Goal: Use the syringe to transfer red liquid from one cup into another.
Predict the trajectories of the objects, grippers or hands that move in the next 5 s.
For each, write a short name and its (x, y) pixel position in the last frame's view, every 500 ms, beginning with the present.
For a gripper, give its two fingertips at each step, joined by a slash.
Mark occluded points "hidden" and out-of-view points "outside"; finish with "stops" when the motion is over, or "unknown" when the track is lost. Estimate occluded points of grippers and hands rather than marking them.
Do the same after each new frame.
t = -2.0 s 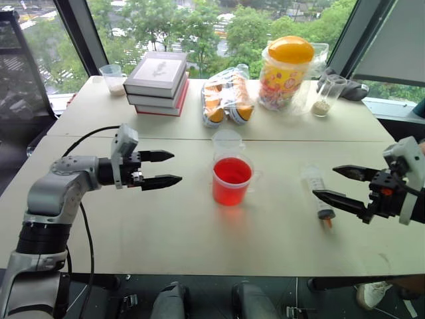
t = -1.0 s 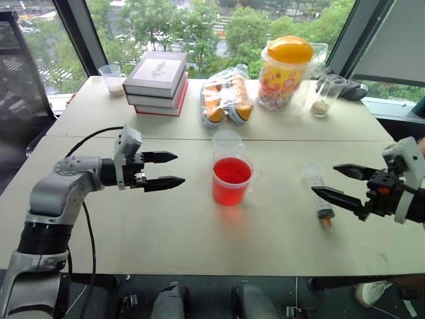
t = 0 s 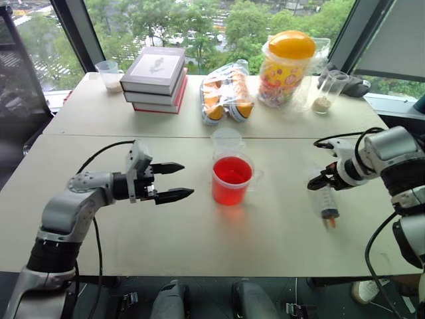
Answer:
clear plastic syringe: (323, 192) (306, 140) (268, 99) (243, 132) (237, 140) (238, 140) (238, 140) (239, 139) (242, 136) (244, 134) (244, 133)
left gripper: (185, 167)/(195, 191) (182, 159)/(192, 183) (186, 145)/(194, 168) (196, 136)/(203, 159) (227, 110)/(230, 134) (236, 113)/(237, 130) (244, 115)/(245, 124) (251, 116)/(252, 119) (256, 108)/(256, 111) (258, 102)/(259, 105) (258, 98)/(258, 101)
right gripper: (319, 177)/(307, 187) (296, 132)/(291, 135) (269, 94)/(252, 98) (251, 124)/(228, 130) (245, 129)/(224, 139) (245, 130)/(224, 140) (244, 132)/(223, 141) (244, 133)/(224, 141) (248, 131)/(228, 139) stops

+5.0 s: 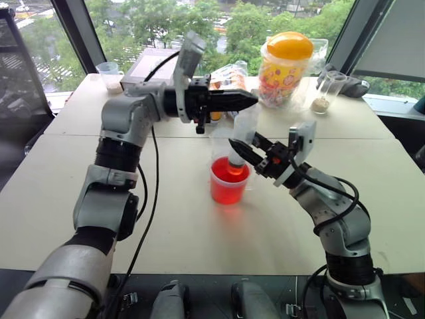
clear plastic syringe: (244, 133) (242, 128) (244, 110) (238, 90) (231, 101) (232, 102) (230, 107) (229, 108) (224, 106) stops
left gripper: (258, 98)/(258, 101) (244, 90)/(246, 120) (198, 104)/(204, 130) (192, 94)/(202, 118) (222, 49)/(238, 70) (234, 70)/(248, 88) (238, 75)/(241, 81) (236, 78)/(237, 81) (230, 78)/(231, 80) (226, 78)/(227, 81) (191, 74)/(205, 94)
right gripper: (249, 130)/(228, 138) (248, 124)/(226, 133) (250, 108)/(226, 115) (244, 86)/(226, 94) (236, 97)/(219, 105) (236, 98)/(219, 106) (235, 103)/(218, 110) (234, 103)/(216, 110) (229, 96)/(212, 103) stops

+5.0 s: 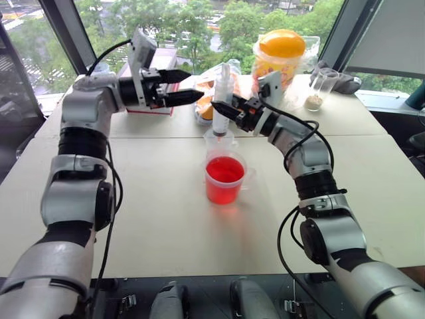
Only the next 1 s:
clear plastic syringe: (222, 104) (267, 66) (289, 171)
left gripper: (191, 74)/(205, 94) (188, 120)/(197, 141) (195, 126)/(203, 150)
right gripper: (228, 94)/(211, 102) (264, 57)/(254, 62) (284, 158)/(275, 165)

